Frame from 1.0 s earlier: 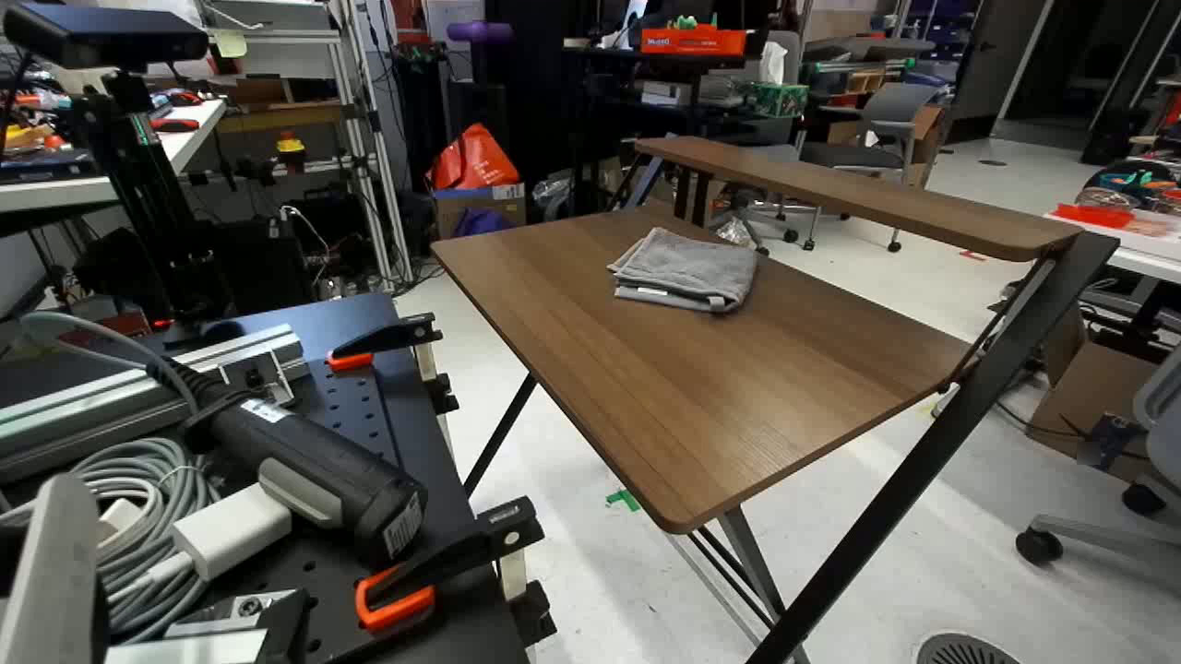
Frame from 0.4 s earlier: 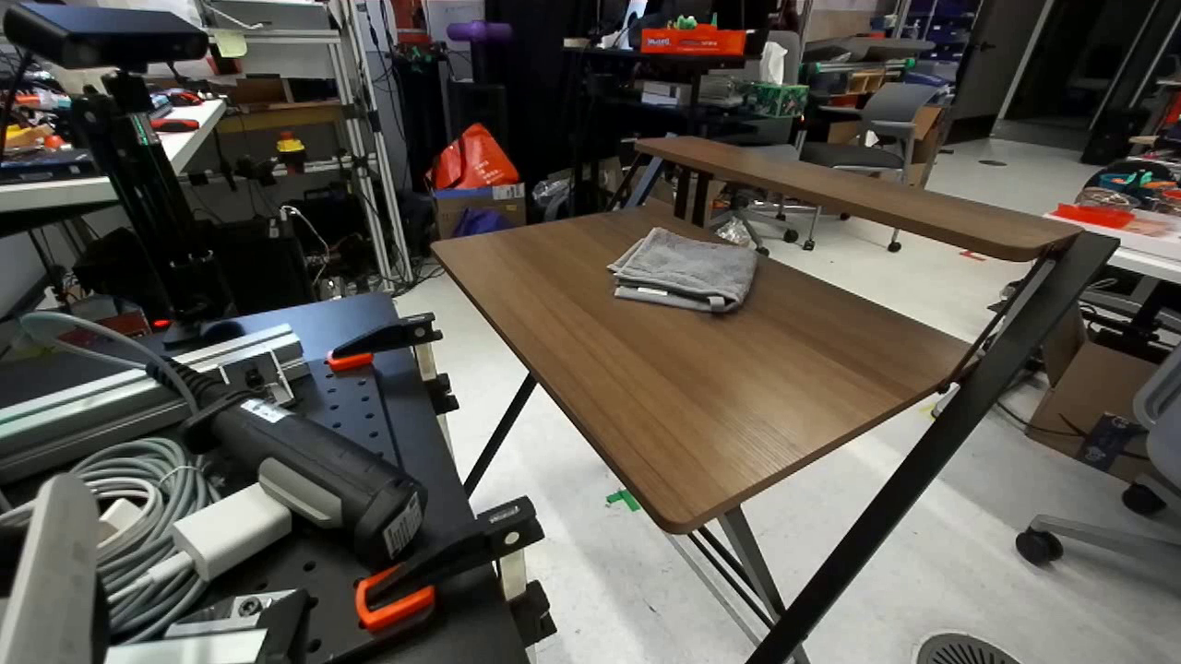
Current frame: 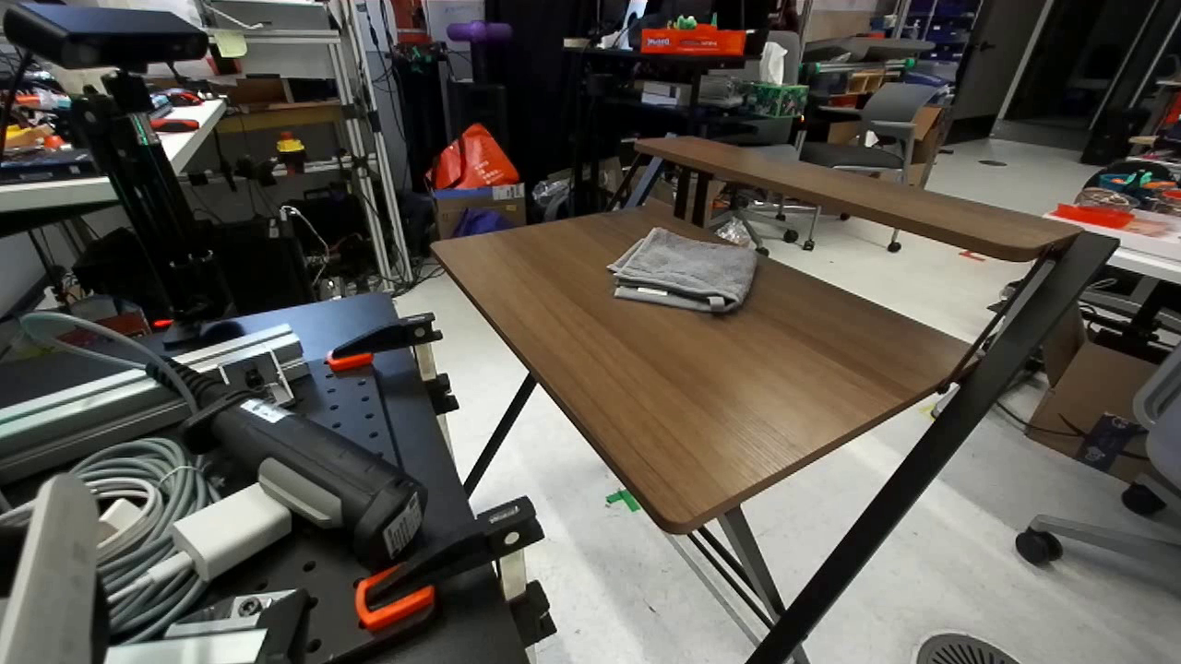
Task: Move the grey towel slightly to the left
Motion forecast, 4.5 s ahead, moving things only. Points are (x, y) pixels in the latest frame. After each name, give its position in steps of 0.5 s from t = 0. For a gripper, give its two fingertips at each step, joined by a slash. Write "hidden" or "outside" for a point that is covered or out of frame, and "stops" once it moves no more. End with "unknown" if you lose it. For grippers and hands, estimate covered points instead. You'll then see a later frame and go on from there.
grey folded towel: (685, 271) (685, 271) (685, 271) (685, 271) (685, 271) (685, 271) (685, 271) (689, 287) (692, 318) (692, 367)
gripper: outside (537, 78)/(493, 72) (641, 219)/(608, 195) (695, 253)/(671, 229) (717, 250)/(699, 225) (724, 281)/(708, 253) (722, 301)/(707, 272) (730, 314)/(713, 285) (737, 365)/(720, 331) (736, 416)/(718, 372)

